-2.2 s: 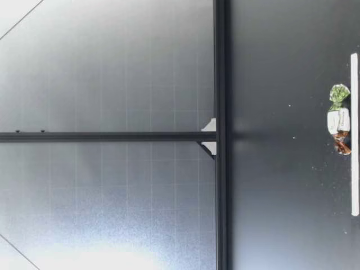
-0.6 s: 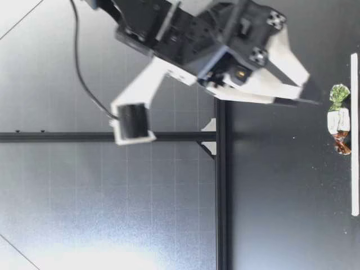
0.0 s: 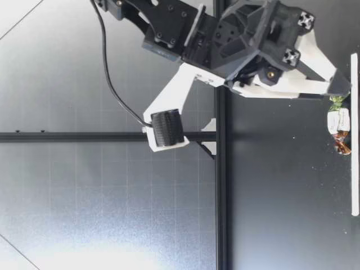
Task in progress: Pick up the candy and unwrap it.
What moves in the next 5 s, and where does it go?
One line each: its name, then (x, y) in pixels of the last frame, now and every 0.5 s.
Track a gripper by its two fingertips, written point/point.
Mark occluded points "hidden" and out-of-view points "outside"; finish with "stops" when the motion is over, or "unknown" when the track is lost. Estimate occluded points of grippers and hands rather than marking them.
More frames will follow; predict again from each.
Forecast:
wrapped candy: (339, 119) (339, 121) (264, 123) (189, 125) (134, 132) (114, 141) (107, 144) (112, 139) (116, 137) stops
robot's left gripper: outside outside outside outside (94, 210)/(72, 218) (102, 196)/(79, 200) (103, 183)/(91, 184) (97, 184)/(96, 184) (98, 184)/(98, 184) (102, 180)/(101, 180) (101, 185)/(101, 185)
robot's right gripper: (324, 88)/(292, 94) (329, 89)/(310, 93) (285, 92)/(285, 92) (160, 88)/(160, 88) (119, 96)/(119, 97) (97, 108)/(96, 108) (95, 108)/(95, 108) (106, 103)/(105, 103) (101, 95)/(101, 95) (95, 105)/(95, 105) (99, 96)/(99, 96)

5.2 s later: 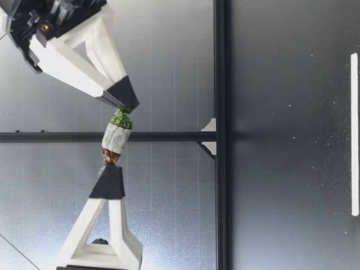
wrapped candy: (116, 138) (116, 139) (296, 150) (355, 198) (359, 209) stops
robot's left gripper: (100, 185)/(100, 185) (101, 185)/(100, 185) (107, 185)/(101, 186) (100, 186)/(97, 188) (79, 177)/(75, 176) (65, 178)/(62, 177) (62, 178)/(58, 178) (63, 179)/(60, 178) stops
robot's right gripper: (105, 94)/(105, 94) (119, 85)/(101, 99) (121, 75)/(105, 90) (65, 59)/(73, 75) (33, 55)/(46, 64) (50, 72)/(61, 79) stops

